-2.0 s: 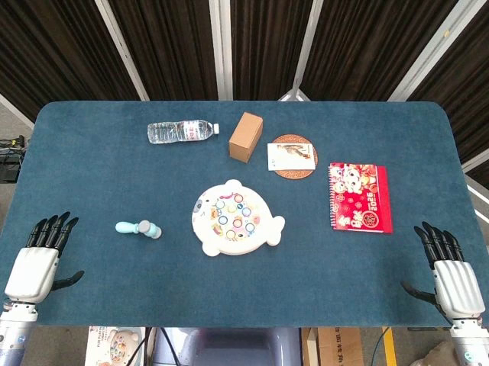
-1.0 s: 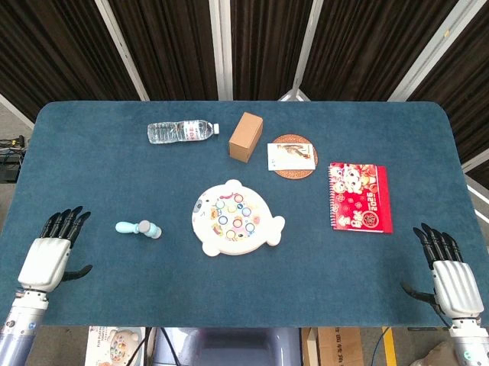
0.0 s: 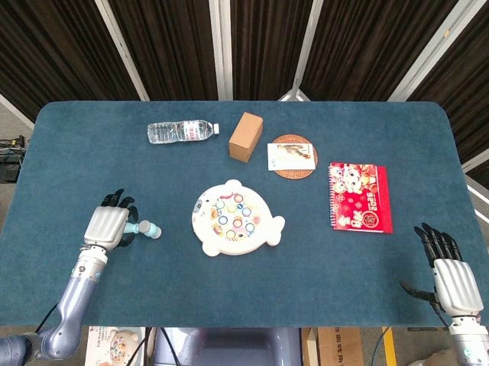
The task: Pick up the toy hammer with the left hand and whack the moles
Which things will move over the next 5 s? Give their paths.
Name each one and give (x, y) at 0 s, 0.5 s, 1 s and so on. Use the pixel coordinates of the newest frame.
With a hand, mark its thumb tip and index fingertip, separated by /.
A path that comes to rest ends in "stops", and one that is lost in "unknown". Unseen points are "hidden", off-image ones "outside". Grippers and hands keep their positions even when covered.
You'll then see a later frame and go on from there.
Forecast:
light blue toy hammer: (141, 229) (141, 229) (141, 229) (141, 229) (142, 221) (151, 210) (179, 195) (205, 196) (206, 197) (208, 197) (217, 195)
left robot hand: (133, 236)/(137, 218) (137, 236)/(140, 218) (140, 236)/(143, 218) (140, 235)/(144, 219) (142, 228)/(143, 213) (151, 216)/(151, 203) (177, 200)/(181, 187) (203, 200)/(208, 186) (205, 202)/(210, 188) (207, 202)/(212, 187) (216, 199)/(222, 184)

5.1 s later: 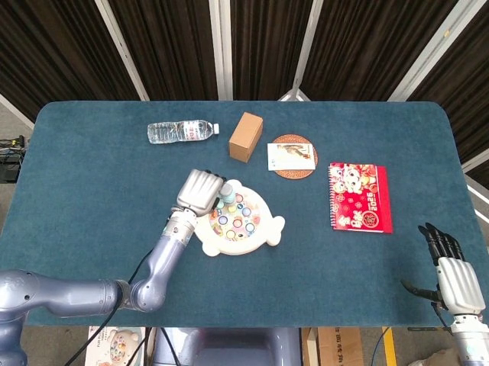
light blue toy hammer: (219, 194) (223, 197) (223, 199) (215, 195) (175, 204) (147, 214) (141, 220) (139, 225) (136, 223) (136, 219) (135, 217)
left robot hand: (219, 198)/(224, 184) (222, 202)/(228, 188) (222, 203)/(228, 188) (214, 199)/(220, 185) (174, 209)/(177, 194) (146, 220)/(149, 205) (140, 225)/(143, 209) (137, 229)/(141, 211) (133, 227)/(137, 208) (132, 225)/(137, 207) (132, 222)/(135, 204)

